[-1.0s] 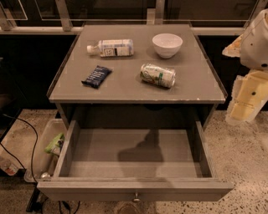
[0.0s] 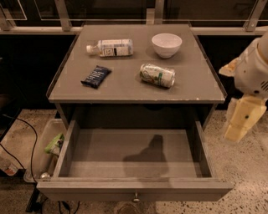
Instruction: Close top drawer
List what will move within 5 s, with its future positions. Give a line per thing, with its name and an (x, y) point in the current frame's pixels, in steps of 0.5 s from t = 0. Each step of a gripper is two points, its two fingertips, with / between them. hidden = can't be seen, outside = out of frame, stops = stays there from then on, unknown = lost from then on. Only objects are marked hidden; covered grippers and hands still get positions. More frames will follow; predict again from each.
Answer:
gray top drawer: (136, 155) (136, 155) (136, 155) (136, 155) (136, 155) (136, 155) (136, 155) (136, 155) (136, 155) (136, 154) (136, 142)
robot gripper with yellow fingers: (219, 72)/(228, 141) (216, 106)/(219, 151) (214, 143)/(214, 154) (212, 145)/(213, 153) (207, 160)/(208, 166) (201, 181)/(201, 186) (194, 196)/(195, 200) (190, 198)/(190, 204) (189, 198)/(189, 205) (188, 193)/(188, 212) (187, 176)/(193, 212)

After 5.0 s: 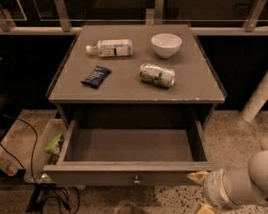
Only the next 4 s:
gray top drawer: (136, 142) (136, 136) (136, 134) (136, 131) (136, 128) (136, 128) (136, 127) (136, 117) (136, 107)
robot gripper with yellow fingers: (187, 176)/(193, 212) (172, 168)/(171, 189) (171, 167)/(170, 173) (173, 164)/(173, 167) (174, 161)/(174, 165) (173, 161)/(173, 165) (175, 155)/(172, 173) (177, 141)/(174, 180) (177, 131)/(171, 165)

